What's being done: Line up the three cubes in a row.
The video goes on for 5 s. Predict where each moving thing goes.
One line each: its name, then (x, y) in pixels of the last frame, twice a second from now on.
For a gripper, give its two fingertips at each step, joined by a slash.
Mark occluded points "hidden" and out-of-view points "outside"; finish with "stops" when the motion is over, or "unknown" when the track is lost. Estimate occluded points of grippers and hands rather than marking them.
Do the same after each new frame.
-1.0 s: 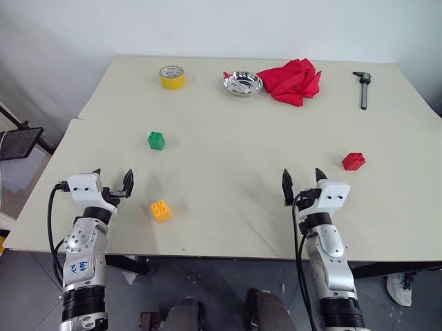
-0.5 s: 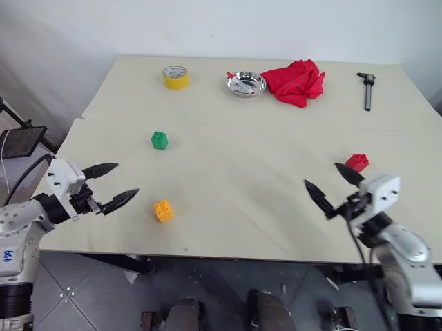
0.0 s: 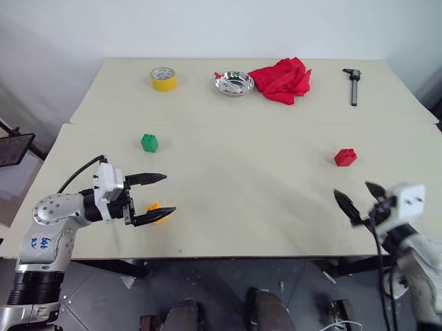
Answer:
red cube: (345, 157) (354, 160) (320, 147) (254, 205) (253, 208) (253, 208) (253, 208) (254, 208) (257, 208) (255, 207) (253, 207)
green cube: (149, 143) (154, 141) (151, 142) (156, 141) (154, 141) (154, 141) (154, 141) (174, 159) (208, 189) (222, 204) (217, 205)
left gripper: (167, 177)/(176, 208) (179, 170)/(188, 203) (178, 172)/(187, 203) (166, 173)/(178, 204) (142, 158)/(158, 185) (142, 149)/(163, 167) (142, 140)/(167, 148) (164, 155)/(180, 164) (201, 182)/(205, 195) (208, 186)/(209, 204) (182, 164)/(186, 190)
right gripper: (334, 190)/(365, 181) (343, 159)/(364, 157) (316, 148)/(327, 141) (253, 211)/(254, 193) (253, 216)/(253, 186) (260, 204)/(267, 175) (267, 193)/(281, 164) (271, 199)/(287, 170) (279, 211)/(295, 182) (282, 216)/(296, 185) (273, 218)/(283, 183)

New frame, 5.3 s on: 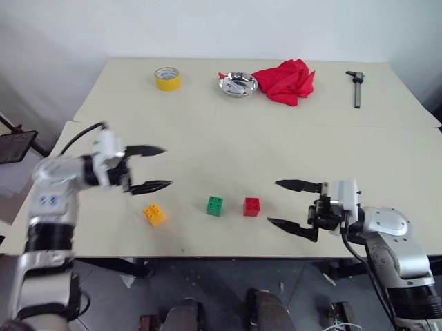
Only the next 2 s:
yellow-orange cube: (154, 215) (153, 215) (156, 214) (170, 208) (184, 203)
left gripper: (166, 150)/(173, 182) (140, 183)/(154, 209) (151, 201)/(163, 221) (168, 197)/(173, 218) (184, 192)/(183, 216)
right gripper: (267, 219)/(275, 182) (257, 230)/(260, 191) (258, 230)/(262, 193) (270, 234)/(276, 198) (281, 238)/(289, 204)

